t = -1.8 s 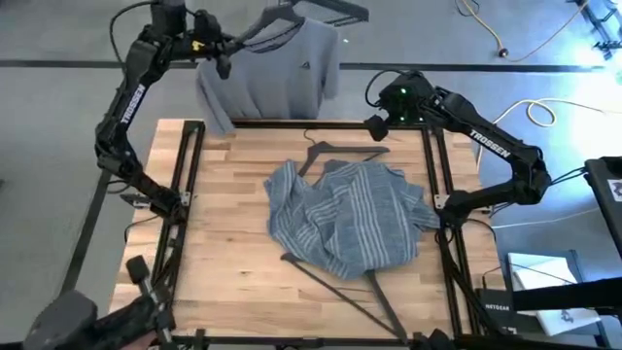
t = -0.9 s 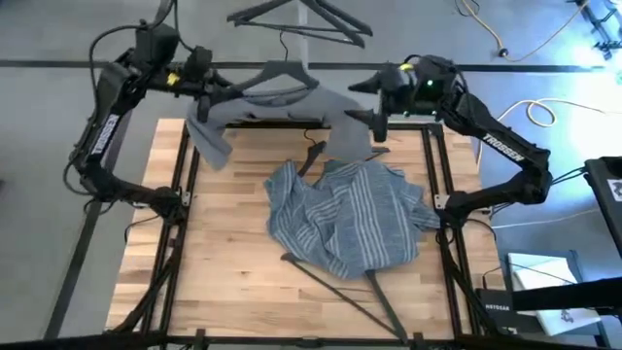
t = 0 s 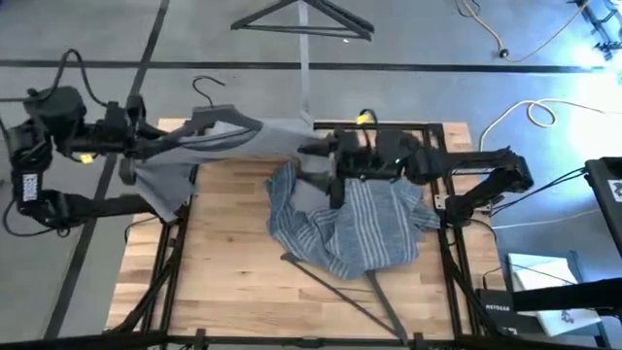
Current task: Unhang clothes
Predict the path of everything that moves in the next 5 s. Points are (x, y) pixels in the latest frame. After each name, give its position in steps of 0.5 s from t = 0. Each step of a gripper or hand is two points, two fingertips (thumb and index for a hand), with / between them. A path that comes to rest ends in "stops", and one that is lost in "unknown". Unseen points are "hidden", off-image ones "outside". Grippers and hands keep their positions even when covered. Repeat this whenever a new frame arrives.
gray t-shirt: (233, 160) (239, 163) (260, 167) (271, 169) (281, 172) (287, 173) (289, 173) (291, 173) (304, 169) (319, 164) (331, 161)
black clothes hanger: (218, 130) (241, 136) (264, 146) (283, 156) (302, 167) (314, 175) (317, 179) (317, 181) (332, 166) (350, 150) (358, 143)
left gripper: (178, 140)/(178, 145) (204, 150)/(204, 155) (230, 160)/(231, 165) (250, 173)/(251, 178) (270, 186)/(271, 191) (282, 193)/(283, 198) (282, 193)/(283, 198) (280, 191)/(281, 196) (269, 183)/(269, 188) (257, 172)/(259, 179) (259, 156)/(266, 170)
right gripper: (297, 149)/(296, 176) (294, 156)/(289, 180) (326, 142)/(316, 164) (323, 145)/(318, 166) (320, 148)/(321, 168) (319, 152)/(323, 170) (321, 159)/(325, 171) (322, 164)/(325, 170) (341, 150)/(343, 155) (362, 134)/(364, 139) (371, 128)/(373, 134)

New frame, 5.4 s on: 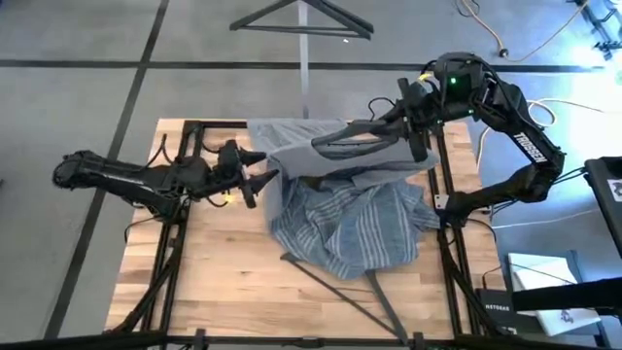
gray t-shirt: (332, 161) (337, 160) (341, 159) (346, 157) (352, 156) (355, 146) (348, 148) (338, 153) (328, 160) stops
black clothes hanger: (358, 142) (360, 142) (362, 143) (363, 142) (367, 134) (363, 113) (358, 99) (325, 106) (274, 103) (296, 112) (322, 103)
left gripper: (267, 156)/(279, 171) (265, 153)/(273, 166) (262, 150)/(267, 160) (260, 147)/(262, 154) (264, 150)/(265, 154) (265, 149)/(266, 153) (265, 149)/(266, 153) (264, 148)/(265, 153) (264, 147)/(265, 156) (249, 158)/(257, 169) (229, 149)/(243, 162)
right gripper: (371, 127)/(373, 133) (374, 128)/(376, 134) (377, 129)/(379, 135) (382, 128)/(384, 134) (387, 121)/(388, 126) (385, 100)/(386, 106) (386, 87)/(387, 93) (353, 91)/(354, 97) (312, 80)/(313, 87) (315, 87)/(317, 92) (333, 82)/(335, 87)

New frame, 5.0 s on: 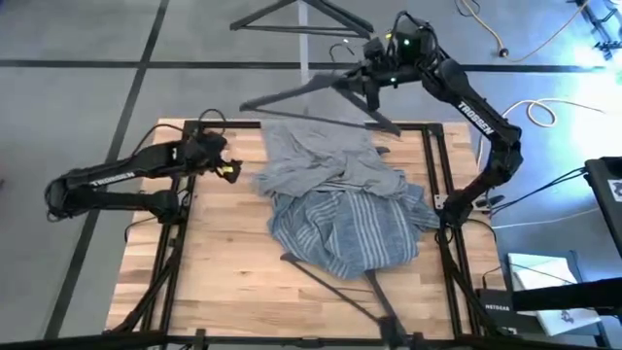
black clothes hanger: (322, 103) (340, 125) (340, 143) (341, 139) (340, 139) (339, 138) (339, 137) (335, 137) (324, 113) (309, 74) (299, 39)
left gripper: (229, 149)/(243, 162) (254, 139)/(260, 157) (282, 146)/(282, 166) (287, 144)/(288, 161) (289, 141)/(290, 159) (288, 147)/(289, 155) (288, 149)/(289, 154) (286, 148)/(287, 152) (276, 126)/(276, 131) (260, 92)/(260, 97) (250, 55)/(250, 59)
right gripper: (333, 82)/(335, 87) (351, 103)/(354, 108) (352, 122)/(355, 126) (352, 118)/(355, 122) (351, 117)/(354, 122) (349, 116)/(352, 121) (348, 111)/(353, 120) (351, 106)/(358, 120) (367, 93)/(370, 110) (392, 74)/(384, 91) (391, 74)/(383, 91)

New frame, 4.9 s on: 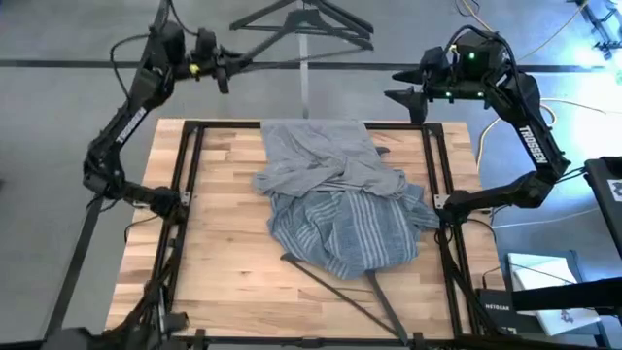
black clothes hanger: (299, 41) (295, 34) (294, 30) (292, 26) (290, 24) (290, 21) (302, 24) stops
left gripper: (252, 57)/(252, 61) (244, 47)/(244, 52) (248, 44)/(249, 48) (251, 41)/(252, 46) (251, 39)/(251, 44) (246, 34)/(247, 40) (231, 15)/(243, 35) (252, 28)/(268, 53) (284, 120)/(292, 142) (317, 211)/(315, 231) (323, 231)/(322, 250)
right gripper: (392, 77)/(384, 93) (390, 65)/(378, 80) (389, 65)/(377, 80) (388, 65)/(376, 79) (389, 65)/(376, 79) (390, 66)/(377, 80) (389, 66)/(376, 80) (363, 75)/(355, 88) (374, 141)/(365, 157) (385, 207)/(375, 226) (378, 216)/(367, 238)
hand on the left: outside (158, 339)/(154, 329) (166, 327)/(160, 313) (173, 316)/(164, 300) (175, 307)/(163, 292) (172, 298)/(158, 285) (169, 304)/(157, 290) (201, 334)/(183, 322) outside outside outside

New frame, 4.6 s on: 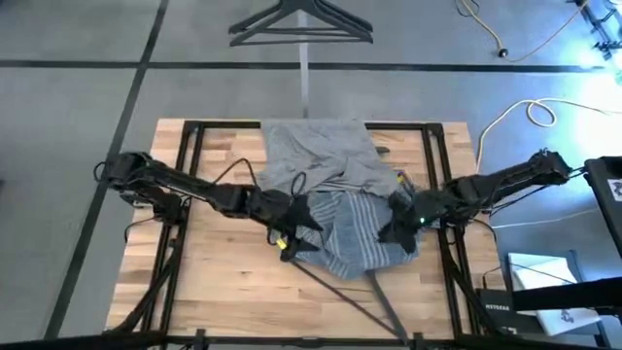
gray t-shirt: (326, 160) (326, 160) (326, 160) (317, 157) (310, 154) stops
blue striped shirt: (348, 218) (348, 218) (348, 217) (336, 202) (331, 183) (331, 176) (327, 181) stops
black clothes hanger: (354, 288) (354, 288) (354, 288) (340, 270) (331, 270) (328, 283) stops
left gripper: (324, 229)/(320, 249) (323, 232)/(323, 251) (323, 234)/(323, 252) (324, 218)/(325, 237) (318, 184)/(325, 205) (316, 178)/(323, 196) (315, 199)/(318, 218) (295, 250)/(294, 270) (291, 261)/(289, 276) (292, 266)/(291, 278) (295, 266)/(295, 276)
right gripper: (387, 220)/(377, 240) (375, 215)/(364, 237) (367, 213)/(362, 222) (347, 180)/(346, 186) (343, 149)/(342, 154) (347, 157)/(346, 163) (349, 178)/(346, 190) (354, 187)/(347, 204) (364, 252)/(354, 270) (371, 279)/(362, 301) (364, 278)/(356, 298)

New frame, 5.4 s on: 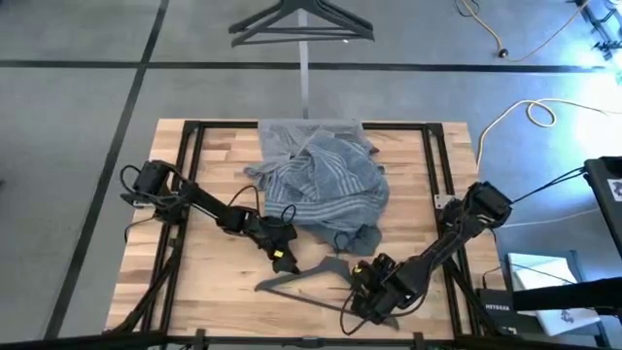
black clothes hanger: (328, 287) (329, 285) (330, 290) (338, 297) (346, 304) (343, 294) (337, 280) (335, 277) (335, 277) (333, 251) (329, 219)
left gripper: (297, 267)/(299, 273) (297, 267)/(299, 273) (298, 272)/(300, 279) (297, 276)/(299, 282) (295, 279)/(297, 285) (297, 278)/(298, 287) (300, 276)/(300, 288) (301, 277)/(301, 287) (301, 279)/(302, 285) (295, 256)/(295, 262) (287, 227)/(286, 233)
right gripper: (358, 275)/(350, 295) (350, 274)/(346, 285) (345, 271)/(343, 277) (347, 276)/(345, 282) (349, 280)/(347, 286) (350, 273)/(348, 279) (352, 263)/(350, 269) (356, 261)/(349, 269) (359, 260)/(349, 271) (363, 242)/(350, 256) (368, 219)/(352, 238)

